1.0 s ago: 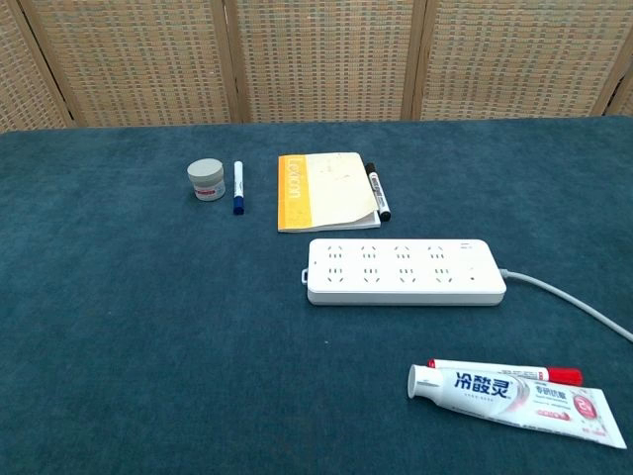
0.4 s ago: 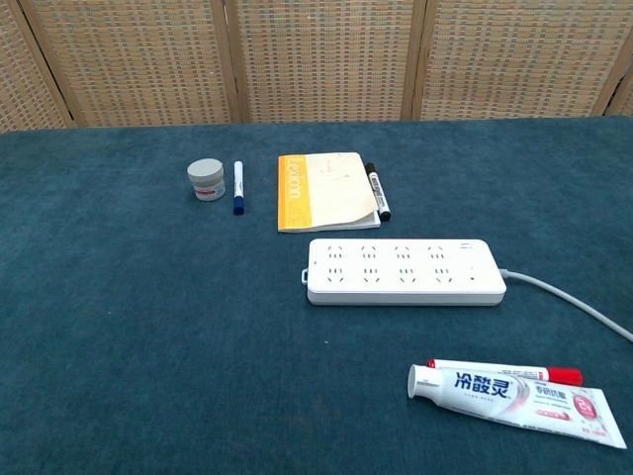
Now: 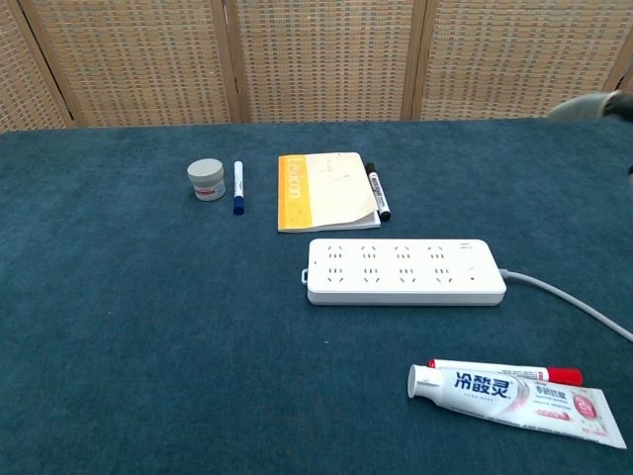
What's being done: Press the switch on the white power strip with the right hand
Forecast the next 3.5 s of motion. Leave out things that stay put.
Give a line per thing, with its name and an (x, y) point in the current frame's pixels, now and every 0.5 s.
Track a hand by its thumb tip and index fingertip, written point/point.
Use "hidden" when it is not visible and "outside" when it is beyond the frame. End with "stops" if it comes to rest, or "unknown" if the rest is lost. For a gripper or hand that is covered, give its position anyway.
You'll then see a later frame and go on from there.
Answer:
silver and black robot hand: (631, 176)/(549, 115) (508, 227)/(452, 223) (504, 240)/(465, 253) (505, 249)/(468, 261) (501, 252)/(466, 265) (498, 251)/(465, 266) (531, 124)/(476, 140) outside

